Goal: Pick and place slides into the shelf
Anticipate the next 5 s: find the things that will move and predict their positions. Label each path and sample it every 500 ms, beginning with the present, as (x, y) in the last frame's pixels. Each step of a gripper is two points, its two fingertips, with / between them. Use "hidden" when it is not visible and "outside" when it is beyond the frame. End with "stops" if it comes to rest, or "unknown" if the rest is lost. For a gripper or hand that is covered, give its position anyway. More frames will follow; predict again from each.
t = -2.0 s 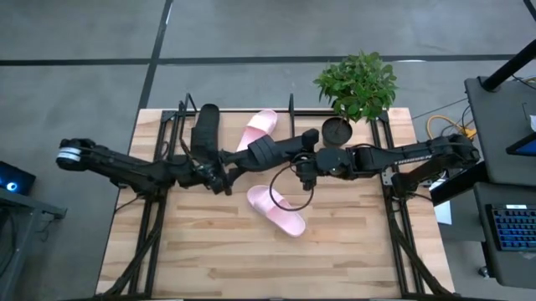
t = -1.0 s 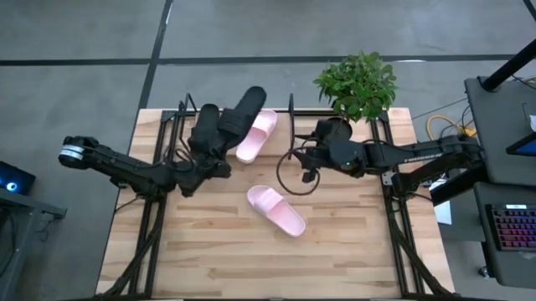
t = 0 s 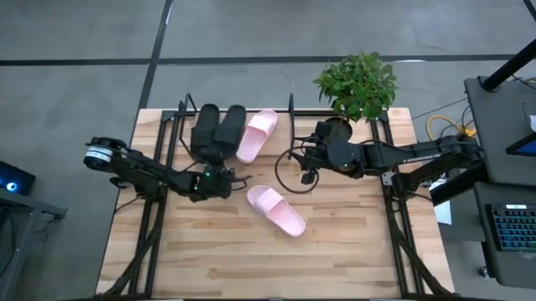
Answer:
robot's left gripper: (226, 150)/(227, 150) (227, 153)/(227, 153) (233, 154)/(233, 155) (235, 154)/(236, 161) (237, 166)/(238, 176) (227, 159)/(228, 170) (216, 153)/(217, 165) stops
robot's right gripper: (290, 151)/(293, 139) (290, 151)/(293, 139) (290, 152)/(294, 139) (290, 152)/(294, 140) (285, 164)/(287, 151) (273, 173)/(274, 161) (253, 176)/(252, 166) (250, 162)/(250, 153) (252, 161)/(251, 153) (254, 158)/(254, 158) (258, 160)/(258, 160)

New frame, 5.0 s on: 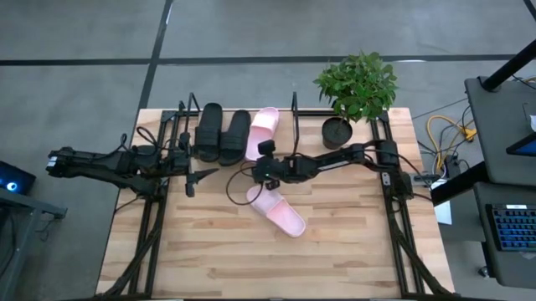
robot's right gripper: (258, 160)/(258, 160) (262, 159)/(262, 158) (259, 165)/(259, 164) (262, 160)/(262, 159) (267, 162)/(265, 159) (258, 155)/(257, 146) (251, 142)/(251, 132) (261, 138)/(261, 129) (267, 131)/(267, 124) (265, 125)/(265, 125) (259, 125)/(259, 124)

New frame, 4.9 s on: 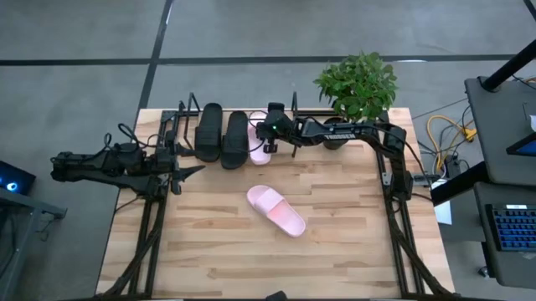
robot's right gripper: (260, 125)/(260, 125) (258, 124)/(258, 123) (260, 126)/(260, 126) (257, 132)/(258, 125) (263, 138)/(264, 130) (265, 129)/(265, 125) (262, 127)/(262, 127) (260, 132)/(261, 126) (262, 145)/(263, 134) (274, 201)/(271, 192) (278, 209)/(275, 200)

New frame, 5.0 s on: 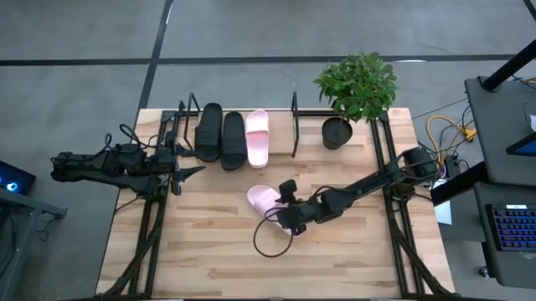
pink slide sandal: (276, 210) (276, 210) (273, 209) (274, 190) (276, 160) (279, 130) stops
robot's right gripper: (278, 209)/(275, 200) (276, 204)/(274, 196) (274, 200)/(274, 199) (265, 184)/(265, 184) (271, 130)/(271, 130) (283, 119)/(283, 119) (285, 119)/(285, 119) (279, 118)/(279, 118) (285, 117)/(285, 117) (285, 119)/(285, 119) (281, 120)/(281, 120)

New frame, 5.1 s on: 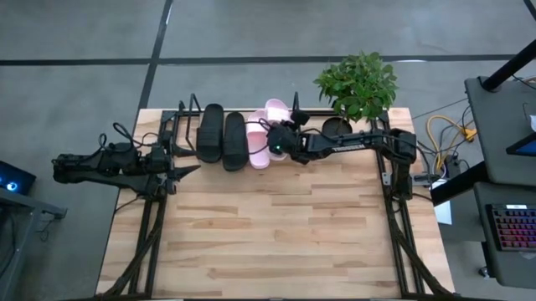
pink slide sandal: (277, 129) (278, 128) (281, 131) (283, 134) (283, 135) (285, 135) (286, 135) (287, 136) stops
robot's right gripper: (282, 121)/(282, 121) (284, 121)/(284, 121) (285, 122)/(285, 122) (288, 125)/(288, 125) (289, 125)/(289, 125) (290, 125)/(290, 125) (289, 125)/(289, 125) (289, 127)/(290, 126) (286, 128)/(289, 123) (284, 129)/(287, 122) (267, 151)/(270, 143)

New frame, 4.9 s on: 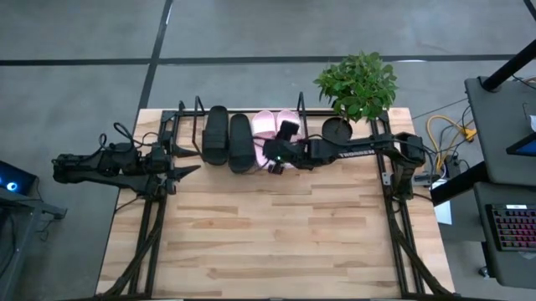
robot's left gripper: (201, 155)/(202, 166) (201, 157)/(201, 168) (205, 177)/(205, 178) (204, 176)/(204, 176) (210, 178)/(210, 178) (210, 176)/(210, 176) stops
robot's right gripper: (271, 143)/(274, 135) (273, 175)/(274, 172) (294, 178)/(294, 177) (294, 179)/(294, 178) (296, 178)/(296, 177) (305, 177)/(305, 176) (314, 160)/(314, 159) (326, 157)/(326, 157) (330, 172)/(330, 172) (332, 173)/(332, 172) (339, 172)/(339, 171)

